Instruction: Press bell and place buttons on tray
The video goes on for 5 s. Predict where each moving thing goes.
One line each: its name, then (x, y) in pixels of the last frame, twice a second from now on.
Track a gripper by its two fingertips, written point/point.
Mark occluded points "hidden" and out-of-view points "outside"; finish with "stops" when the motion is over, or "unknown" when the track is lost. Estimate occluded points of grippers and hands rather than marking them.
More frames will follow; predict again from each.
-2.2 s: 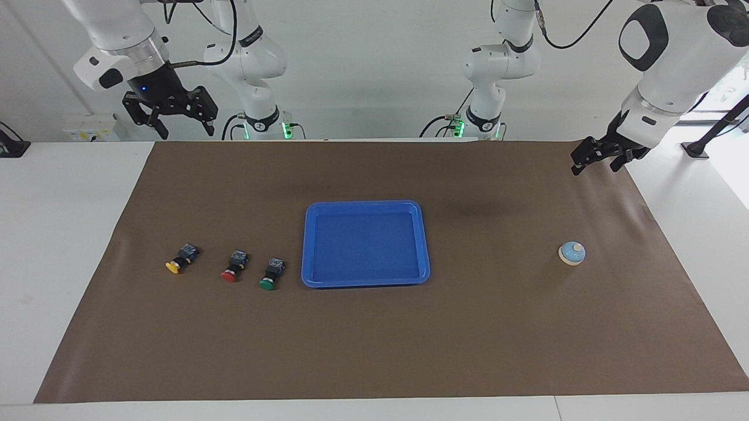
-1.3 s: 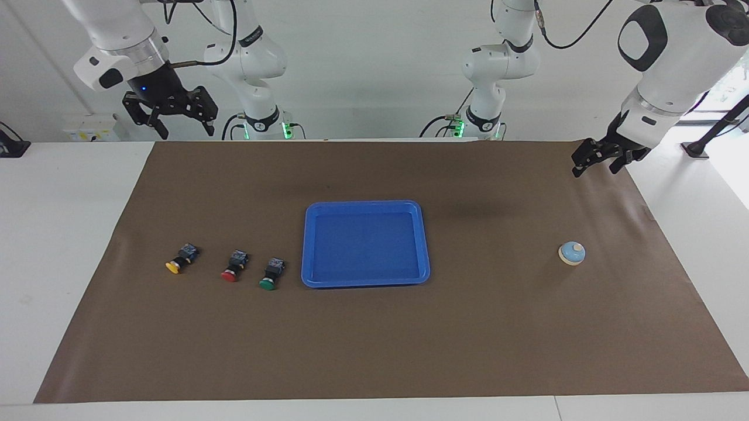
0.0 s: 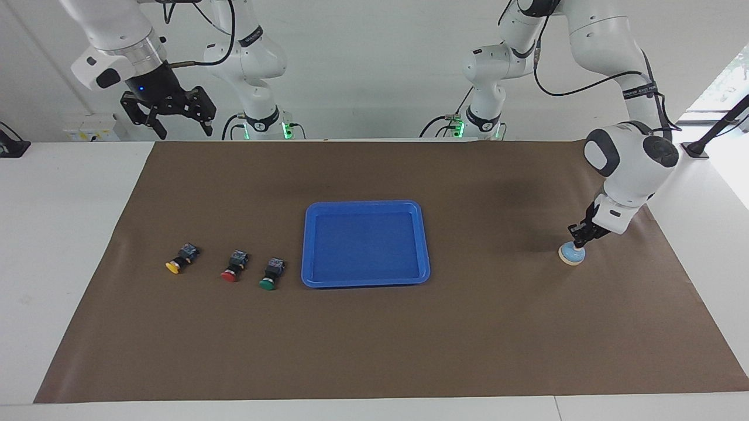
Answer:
green push button: (273, 274) (273, 274) (273, 274) (273, 274) (273, 274) (273, 274) (278, 271) (310, 257) (331, 256) stops
left gripper: (164, 138)/(211, 136) (161, 145)/(209, 142) (194, 177)/(238, 174) (225, 233)/(266, 232) (242, 256)/(278, 255) (257, 275)/(287, 274) (271, 271)/(286, 271) (303, 258)/(319, 258) (324, 257)/(340, 257) (320, 253)/(344, 253) (292, 241)/(330, 243)
right gripper: (576, 246)/(579, 246) (576, 226)/(594, 224) (572, 193)/(604, 190) (563, 179)/(601, 176) (561, 178)/(599, 175) (560, 176)/(597, 174) (562, 173)/(599, 170) (568, 165)/(606, 163) stops

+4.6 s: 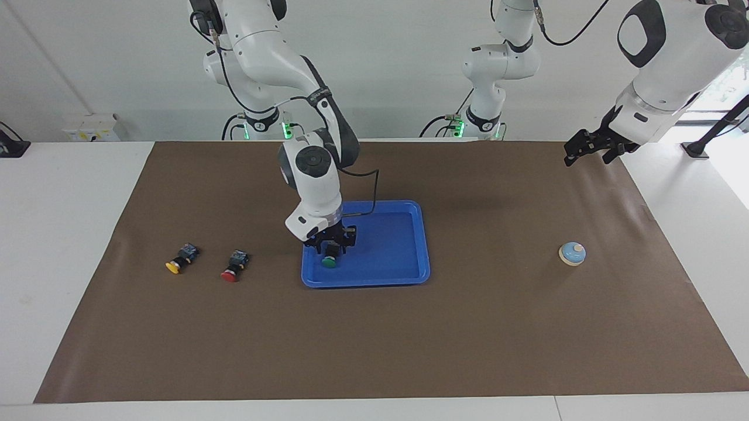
red push button: (235, 265) (235, 265) (235, 265) (235, 265) (235, 265) (243, 265) (275, 257) (354, 247) (364, 250) stops
left gripper: (320, 253)/(344, 253) (289, 239)/(327, 242) (220, 252)/(256, 258) (215, 256)/(247, 263) (228, 261)/(244, 265) (238, 261)/(252, 265) (270, 254)/(285, 257) (346, 245)/(362, 245) (354, 245)/(375, 245) (334, 239)/(364, 241) (261, 239)/(297, 243)

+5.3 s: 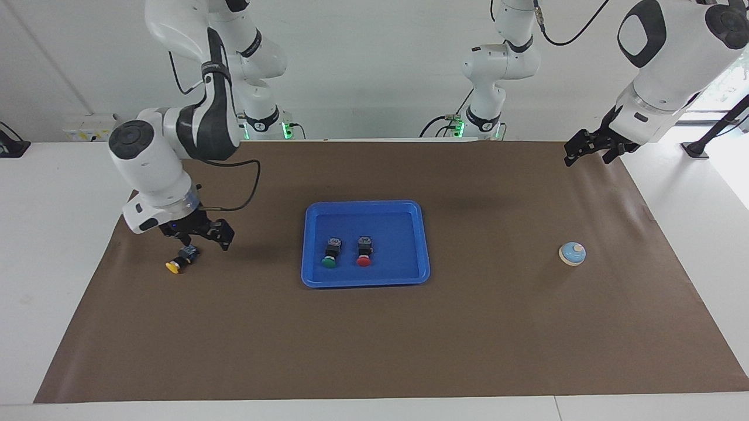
yellow push button: (181, 258) (181, 258) (181, 258) (181, 258) (182, 258) (188, 258) (219, 254) (293, 240) (375, 226) (389, 238) (385, 244)
left gripper: (187, 244)/(225, 249) (150, 239)/(185, 248) (171, 247)/(189, 256) (181, 255)/(194, 264) (180, 256)/(194, 267) (185, 253)/(199, 264) (215, 249)/(231, 257) (288, 236)/(305, 242) (368, 225)/(384, 227) (382, 238)/(397, 238) (377, 244)/(392, 244)

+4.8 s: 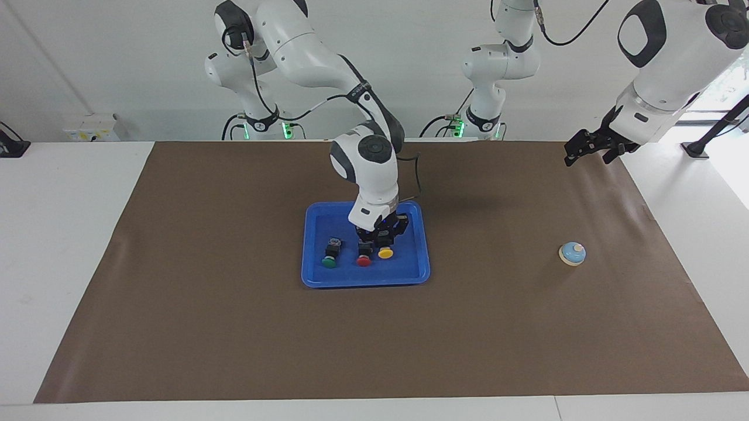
left gripper: (377, 243)/(392, 243) (379, 244)/(394, 244) (388, 240)/(405, 240) (383, 237)/(416, 234) (328, 233)/(369, 235) (238, 228)/(281, 227) (188, 189)/(233, 185) (171, 153)/(218, 149) stops
right gripper: (568, 165)/(606, 163) (568, 165)/(606, 163) (568, 165)/(606, 163) (568, 165)/(606, 163) (568, 165)/(606, 163) (568, 165)/(606, 163) (568, 165)/(606, 163) (571, 170)/(604, 168) (580, 184)/(600, 181) (582, 211)/(588, 212) (577, 234)/(581, 235)

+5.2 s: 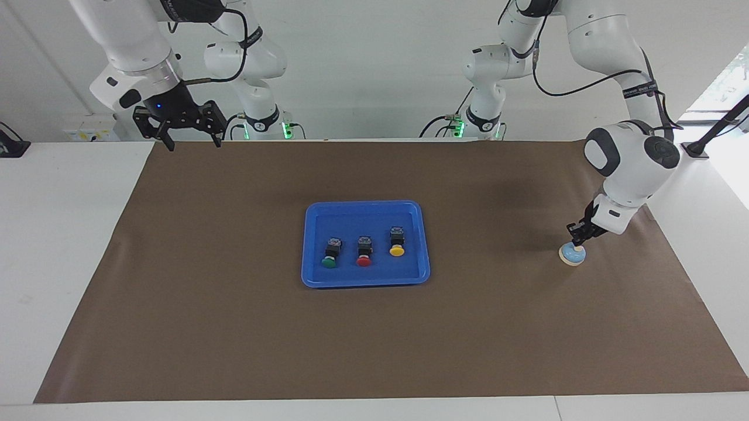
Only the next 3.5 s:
right gripper: (575, 244)/(578, 244) (574, 244)/(577, 246) (573, 204)/(596, 203) (572, 175)/(610, 173) stops

